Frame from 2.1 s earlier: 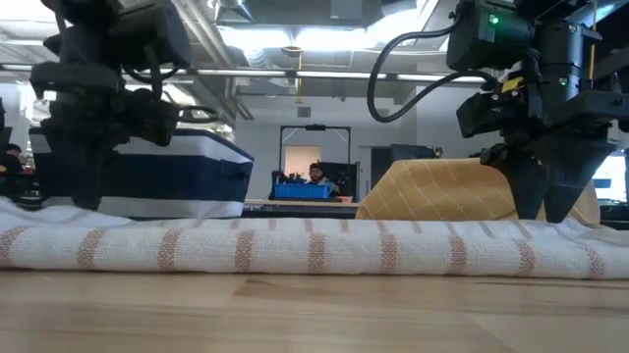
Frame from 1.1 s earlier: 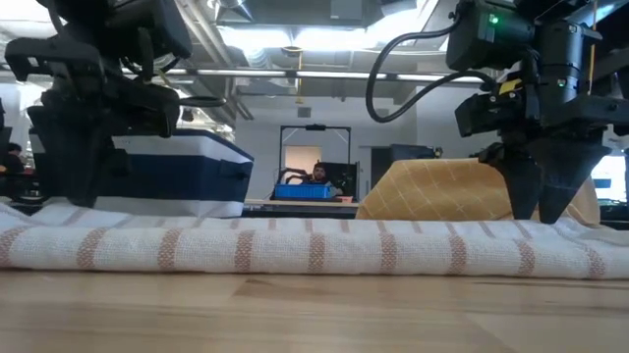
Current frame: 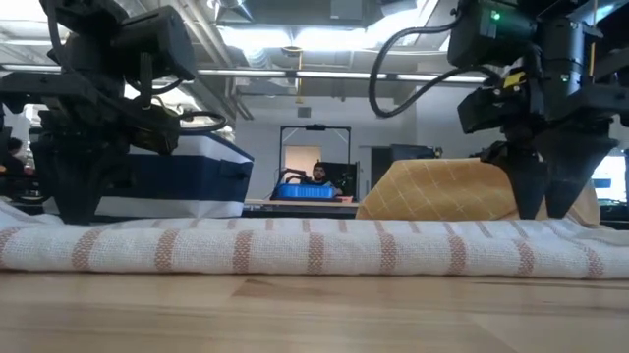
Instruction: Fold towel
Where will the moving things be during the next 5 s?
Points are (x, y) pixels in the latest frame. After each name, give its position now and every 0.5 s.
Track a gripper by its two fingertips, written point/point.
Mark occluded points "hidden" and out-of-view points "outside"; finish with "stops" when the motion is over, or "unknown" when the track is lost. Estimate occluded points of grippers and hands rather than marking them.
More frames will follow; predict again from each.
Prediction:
white towel with red stripes: (307, 246) (307, 246) (301, 237) (295, 229) (281, 225) (269, 218) (242, 220) (246, 224) (254, 228) (265, 227) (265, 227)
robot's left gripper: (73, 234)/(72, 234) (72, 234)/(72, 234) (63, 196)/(63, 196) (53, 160)/(53, 160) (65, 181)/(65, 181) (68, 188)/(68, 188) (65, 188)/(65, 188) (63, 183)/(55, 182) (101, 233)/(90, 234) (70, 214)/(60, 218) (265, 115)/(263, 111)
robot's right gripper: (557, 218)/(529, 221) (567, 224)/(556, 226) (549, 207)/(548, 207) (536, 200)/(535, 200) (469, 189)/(468, 188) (412, 154)/(413, 154) (433, 194)/(433, 193) (445, 187)/(445, 178) (467, 235)/(458, 230) (476, 217)/(474, 223) (491, 162)/(490, 176)

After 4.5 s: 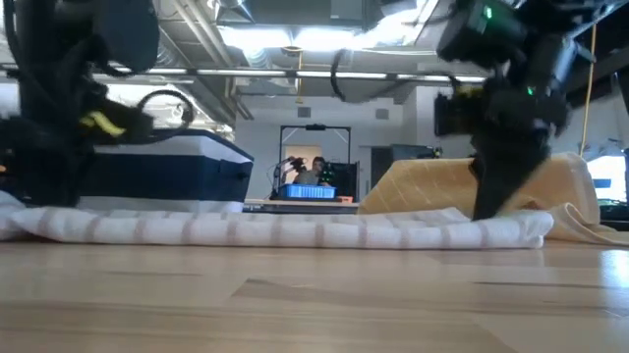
white towel with red stripes: (265, 227) (265, 227) (265, 227) (265, 227) (263, 226) (248, 218) (240, 214) (249, 217) (262, 207) (262, 203) (284, 200)
robot's left gripper: (70, 214)/(60, 218) (265, 115)/(263, 111) (293, 191)/(291, 193) (317, 226)/(316, 229) (321, 241)/(321, 244) (322, 241)/(321, 244) (323, 226)/(322, 230) (241, 234)/(238, 237) (305, 231)/(305, 234) (284, 164)/(282, 163) (196, 234)/(192, 236)
robot's right gripper: (476, 217)/(474, 223) (491, 162)/(490, 176) (484, 209)/(502, 238) (459, 209)/(482, 243) (446, 216)/(461, 237) (412, 171)/(414, 174) (366, 153)/(366, 154) (390, 175)/(391, 176) (353, 126)/(353, 127) (333, 122)/(334, 123) (332, 126)/(333, 128)

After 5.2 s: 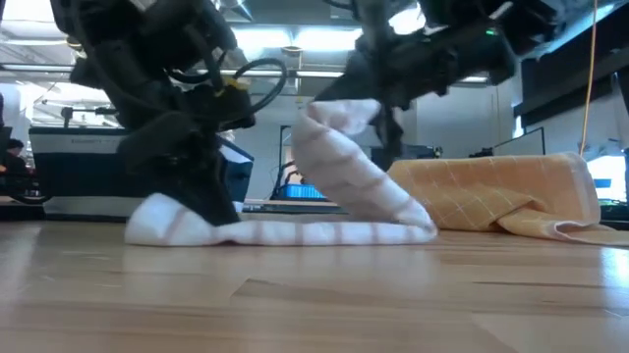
white towel with red stripes: (295, 198) (287, 200) (280, 205) (274, 212) (254, 213) stops
robot's left gripper: (238, 233)/(235, 235) (223, 183)/(219, 181) (170, 232)/(165, 234) (168, 234)/(163, 236) (132, 199)/(124, 198) (258, 85)/(259, 77) (246, 205)/(244, 206) (209, 140)/(209, 137) (266, 192)/(266, 195) (246, 214)/(244, 220) (195, 133)/(195, 138)
robot's right gripper: (303, 114)/(304, 116) (276, 126)/(277, 128) (260, 144)/(261, 146) (234, 172)/(236, 173) (222, 119)/(235, 152) (294, 133)/(296, 151) (357, 230)/(352, 227) (360, 235)/(356, 230) stops

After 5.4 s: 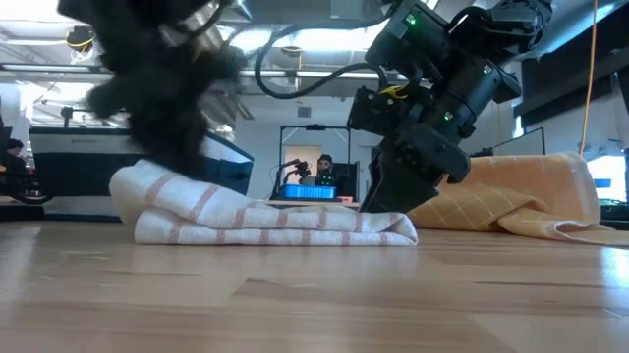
white towel with red stripes: (252, 214) (259, 215) (268, 215) (276, 216) (279, 216) (278, 216) (280, 216) (293, 213) (293, 213) (317, 213) (318, 221)
robot's left gripper: (199, 200)/(195, 202) (182, 153)/(178, 153) (173, 151)/(166, 150) (174, 150)/(167, 148) (193, 227)/(191, 232) (239, 135)/(239, 132) (226, 225)/(225, 229) (261, 128)/(262, 125) (224, 91)/(226, 90) (223, 93)/(224, 91) (221, 102)/(223, 101)
robot's right gripper: (362, 237)/(359, 232) (372, 233)/(366, 230) (357, 158)/(348, 166) (352, 177)/(341, 182) (388, 249)/(373, 243) (386, 152)/(372, 160) (386, 237)/(381, 228) (368, 178)/(364, 172) (324, 227)/(328, 224) (340, 193)/(341, 190) (363, 231)/(363, 224)

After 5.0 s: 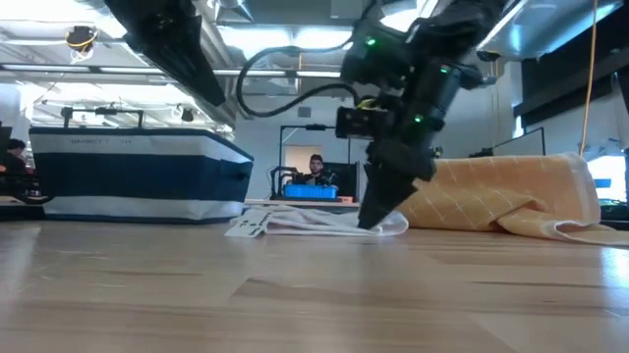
white towel with red stripes: (318, 221) (322, 219) (306, 217) (296, 217) (297, 217) (296, 216) (288, 213) stops
robot's left gripper: (221, 102)/(223, 101) (222, 102)/(223, 102) (222, 101)/(223, 101) (226, 99)/(227, 99) (283, 117)/(285, 116) (297, 216)/(297, 218) (282, 216)/(284, 219) (316, 105)/(317, 104) (287, 97)/(287, 93) (280, 103)/(280, 100) (281, 103)/(281, 99)
robot's right gripper: (363, 231)/(363, 224) (333, 158)/(337, 157) (322, 229)/(329, 228) (311, 216)/(320, 216) (378, 69)/(381, 78) (414, 69)/(415, 79) (415, 69)/(416, 80) (415, 71)/(416, 81) (534, 157)/(540, 166) (542, 223)/(559, 231) (511, 208)/(511, 210)

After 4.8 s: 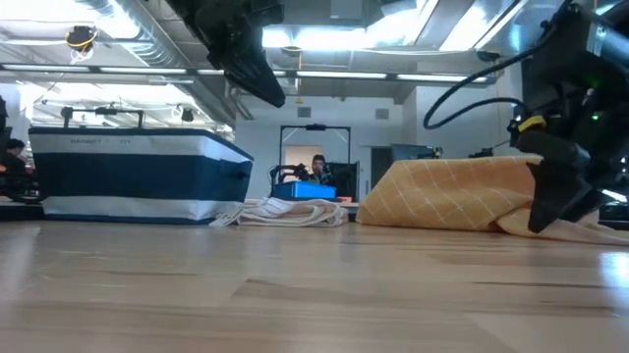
yellow checked towel: (491, 197) (490, 198) (490, 198) (490, 198) (490, 198) (475, 186) (434, 156) (396, 138) (406, 148) (405, 145) (407, 102)
robot's left gripper: (281, 103)/(281, 99) (282, 102)/(282, 98) (283, 102)/(284, 97) (284, 101)/(284, 97) (285, 100)/(285, 96) (287, 99)/(287, 94) (294, 106)/(295, 102) (285, 82)/(285, 77) (275, 88)/(277, 83) (273, 143)/(281, 133) (308, 141)/(319, 125)
robot's right gripper: (531, 230)/(545, 233) (430, 73)/(430, 74) (509, 141)/(503, 141) (549, 223)/(525, 211) (517, 220)/(507, 207) (501, 204)/(500, 203) (399, 21)/(399, 21) (392, 27)/(393, 27) (393, 45)/(393, 45) (399, 27)/(399, 27) outside

